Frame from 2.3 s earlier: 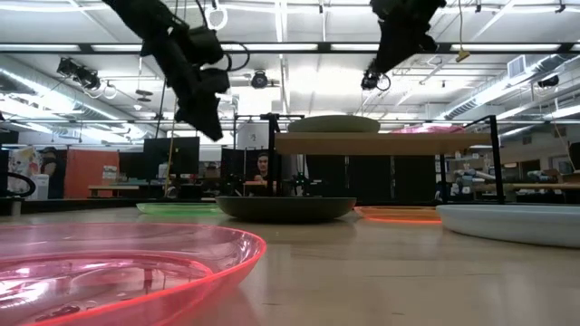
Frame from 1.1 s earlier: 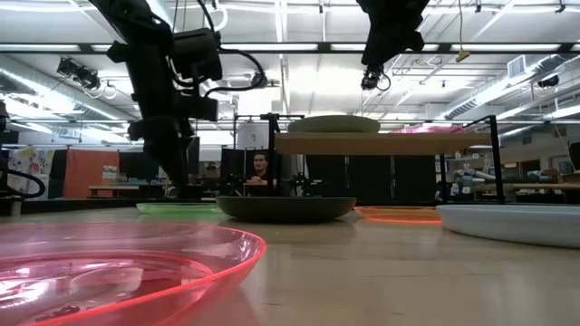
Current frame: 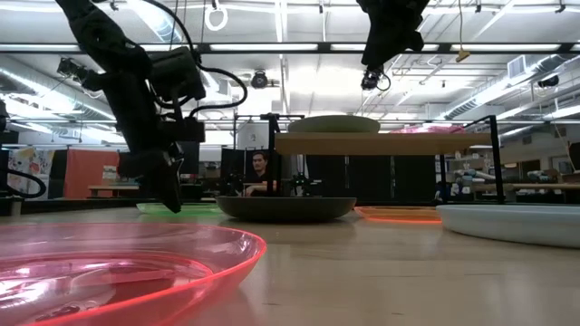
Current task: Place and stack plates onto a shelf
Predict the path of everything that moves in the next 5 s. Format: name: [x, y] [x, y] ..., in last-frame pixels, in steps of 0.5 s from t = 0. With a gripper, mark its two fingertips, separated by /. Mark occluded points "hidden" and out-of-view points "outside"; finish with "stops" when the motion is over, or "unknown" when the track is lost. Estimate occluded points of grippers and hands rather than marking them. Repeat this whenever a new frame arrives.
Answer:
translucent green plate: [181, 209] [181, 209] [181, 209] [180, 206] [178, 203] [182, 178] [195, 124] [213, 93] [233, 68] [253, 44] [258, 38]
robot's left gripper: [180, 206]/[178, 210] [178, 210]/[176, 214] [178, 211]/[177, 214] [178, 211]/[178, 211] [179, 205]/[179, 205] [188, 171]/[188, 171] [198, 119]/[198, 119] [218, 79]/[218, 79] [243, 59]/[243, 59] [259, 41]/[259, 41] [261, 40]/[261, 40]
robot's right gripper: [364, 65]/[369, 71] [364, 65]/[369, 70] [364, 65]/[369, 70] [364, 65]/[369, 70] [358, 62]/[364, 68] [350, 56]/[356, 62] [347, 53]/[352, 60] [321, 33]/[328, 41] [315, 25]/[322, 34] [315, 23]/[321, 33] [297, 25]/[303, 35]

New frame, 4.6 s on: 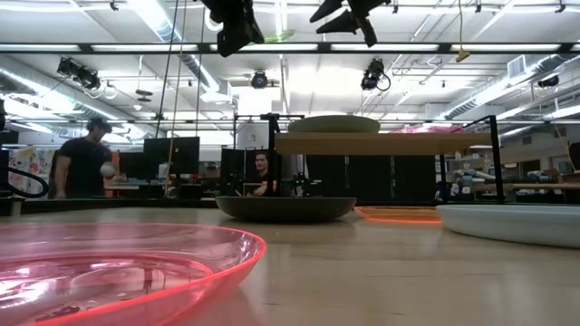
translucent green plate: [257, 39] [258, 38] [260, 37] [263, 31] [266, 27] [278, 40] [301, 59] [354, 54] [408, 81] [416, 99] [422, 114]
robot's right gripper: [311, 22]/[317, 32] [297, 26]/[303, 35] [292, 28]/[298, 36] [294, 31]/[296, 34] [295, 32]/[295, 33] [304, 44]/[304, 45] [330, 59]/[331, 60] [385, 51]/[385, 52] [437, 69]/[438, 69] [450, 87]/[450, 87] [445, 101]/[445, 101]

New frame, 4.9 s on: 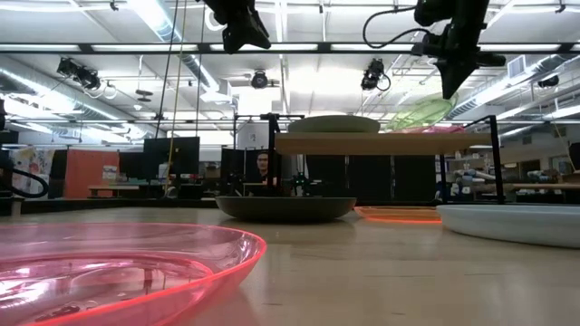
translucent green plate: [422, 113] [423, 119] [424, 126] stops
robot's left gripper: [266, 36]/[268, 45] [266, 36]/[268, 45] [266, 36]/[268, 45] [266, 36]/[268, 45] [260, 50]/[263, 57] [268, 70]/[266, 73] [262, 72]/[254, 70] [259, 131]/[250, 131] [240, 197]/[227, 200] [241, 212]/[228, 215] [240, 218]/[233, 220]

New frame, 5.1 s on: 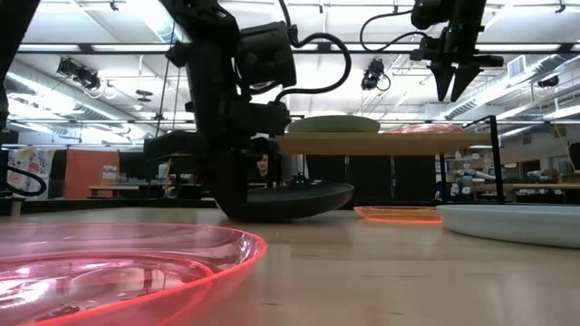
dark gray plate: [285, 202] [285, 171] [292, 132] [312, 78] [323, 52] [320, 66] [331, 83] [331, 96] [331, 101] [333, 107] [334, 114]
robot's left gripper: [240, 217]/[235, 219] [243, 182]/[242, 182] [254, 127]/[253, 127] [279, 77]/[278, 77] [293, 54]/[293, 55] [295, 74]/[295, 75] [307, 104]/[306, 105] [307, 109]/[307, 110] [308, 107]/[307, 109] stops
robot's right gripper: [440, 101]/[452, 102] [440, 101]/[451, 102] [433, 98]/[444, 99] [421, 90]/[432, 92] [415, 77]/[425, 82] [413, 65]/[423, 72] stops

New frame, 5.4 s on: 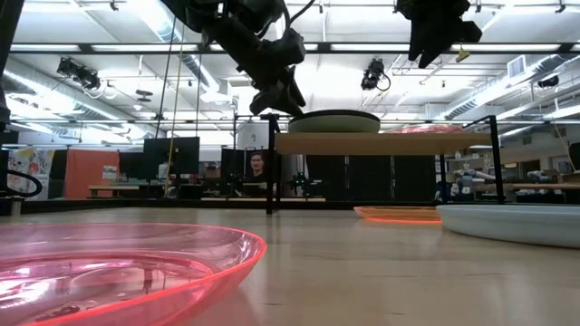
robot's left gripper: [303, 104]/[301, 113] [307, 99]/[304, 109] [280, 68]/[279, 74] [216, 68]/[211, 62] [199, 112]/[191, 106] [208, 106]/[201, 99] stops
robot's right gripper: [411, 62]/[421, 69] [412, 62]/[421, 69] [418, 60]/[426, 67] [420, 54]/[428, 61] [462, 106]/[471, 109] [478, 159]/[490, 160] [466, 198]/[480, 200] [452, 211]/[467, 215] [448, 216]/[462, 220] [452, 218]/[456, 219] [442, 213]/[442, 213]

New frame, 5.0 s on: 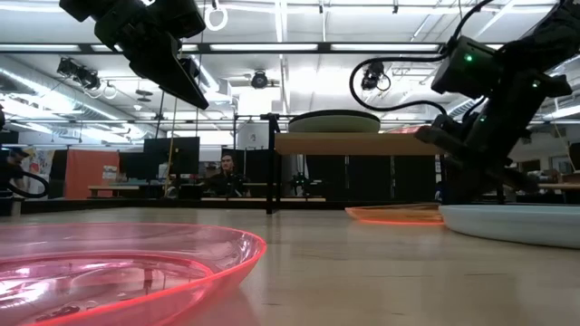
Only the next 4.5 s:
translucent orange plate: [401, 214] [368, 184] [337, 122] [327, 90] [322, 69] [375, 62] [410, 90] [419, 100] [424, 113] [421, 113]
robot's right gripper: [442, 213]/[442, 213] [405, 188]/[405, 188] [369, 143]/[369, 144] [348, 106]/[348, 106] [349, 79]/[349, 79] [395, 62]/[396, 62] [433, 84]/[434, 84] [440, 89]/[441, 90] [445, 101]/[445, 101] [441, 100]/[442, 101]

